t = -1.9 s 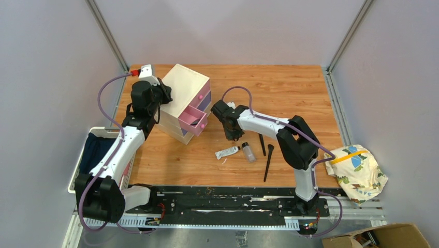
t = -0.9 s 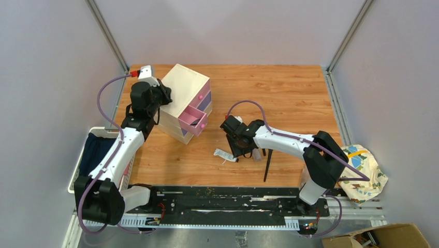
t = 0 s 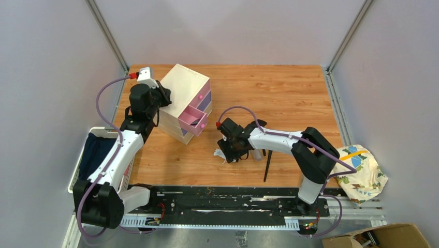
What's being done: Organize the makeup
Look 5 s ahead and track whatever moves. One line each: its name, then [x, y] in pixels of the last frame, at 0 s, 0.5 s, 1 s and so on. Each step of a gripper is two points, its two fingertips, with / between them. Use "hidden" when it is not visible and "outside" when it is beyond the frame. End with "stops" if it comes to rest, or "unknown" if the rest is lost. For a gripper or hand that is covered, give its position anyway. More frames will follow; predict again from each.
white cosmetic tube: [226, 156] [225, 145] [217, 114] [200, 120] [189, 129] [190, 125] [195, 123] [197, 121] [188, 118] [181, 115] [181, 115]
robot's right gripper: [228, 161]/[236, 157] [232, 158]/[232, 158] [221, 120]/[221, 120] [202, 133]/[202, 133] [191, 133]/[191, 133] [190, 132]/[190, 132] [193, 128]/[193, 128] [195, 125]/[195, 125] [186, 115]/[187, 122] [182, 113]/[182, 114] [188, 97]/[188, 97]

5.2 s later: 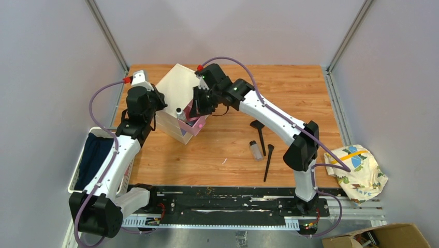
robot's right gripper: [190, 116]/[190, 116] [185, 117]/[185, 117] [177, 110]/[177, 110] [173, 110]/[173, 110] [189, 118]/[189, 118] [195, 104]/[195, 104] [192, 103]/[192, 103] [200, 110]/[200, 110] [201, 108]/[201, 108] [191, 109]/[196, 107] [187, 106]/[192, 103]

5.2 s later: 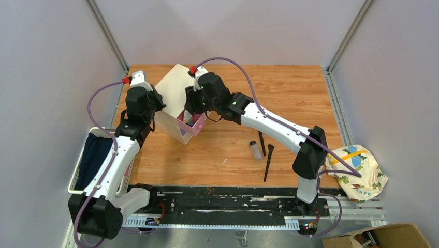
white cosmetic tube: [188, 115] [193, 118] [199, 121] [195, 120] [190, 120] [187, 120] [186, 119] [189, 118] [189, 118] [189, 119] [192, 123]
robot's right gripper: [185, 107]/[191, 105] [187, 106]/[190, 104] [198, 113]/[202, 112] [194, 115]/[197, 113] [189, 109]/[192, 108] [185, 110]/[188, 108] [179, 118]/[187, 111] [189, 118]/[197, 111] [192, 102]/[192, 102] [189, 104]/[189, 104] [197, 109]/[197, 109]

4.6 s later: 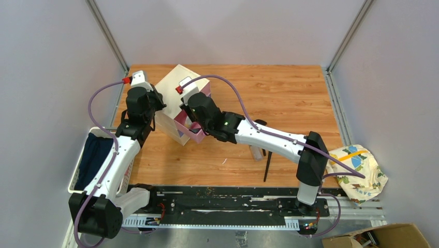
white cosmetic tube: [189, 120] [193, 124] [193, 125] [192, 125] [188, 124] [177, 118] [176, 116] hidden hidden hidden hidden
small pink drawer: [192, 125] [192, 125] [192, 125] [192, 125] [188, 123] [178, 119] [177, 118] stops
robot's left gripper: [160, 94]/[160, 94] [160, 94]/[160, 94] [160, 94]/[160, 94] [161, 93]/[161, 93] [161, 93]/[161, 93] [161, 93]/[161, 93] [146, 82]/[146, 82] [144, 81]/[144, 81] [150, 77]/[150, 77] [154, 77]/[154, 77] [155, 77]/[155, 77]
robot's right gripper: [189, 104]/[189, 104] [201, 113]/[201, 113] [206, 121]/[206, 121] [212, 129]/[212, 129] [201, 130]/[201, 130] [188, 121]/[188, 121] [187, 118]/[187, 118] [189, 115]/[189, 115] [186, 122]/[186, 122] [186, 113]/[189, 112] [180, 115]/[181, 114]

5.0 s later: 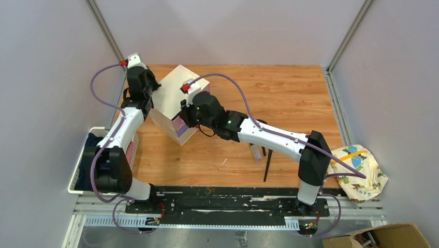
robot's right gripper: [180, 115]/[181, 114] [179, 117]/[183, 115] [181, 125]/[186, 122] [185, 129]/[190, 126] [189, 113]/[192, 112] [186, 118]/[187, 118] [185, 122]/[187, 123] [180, 121]/[182, 122] [181, 123]/[181, 123] [186, 125]/[187, 125] [180, 121]/[183, 121]

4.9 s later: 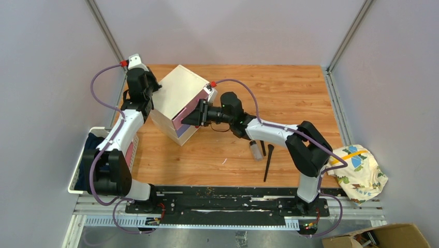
robot's right gripper: [182, 122]/[184, 122] [179, 121]/[182, 121] [178, 121]/[180, 121] [179, 120]/[180, 120] [178, 120]/[179, 120] [192, 124]/[195, 125] [186, 120]/[186, 120] [182, 119]/[182, 119] [191, 123]/[194, 123] [194, 122]/[197, 122] [193, 116]/[196, 116]

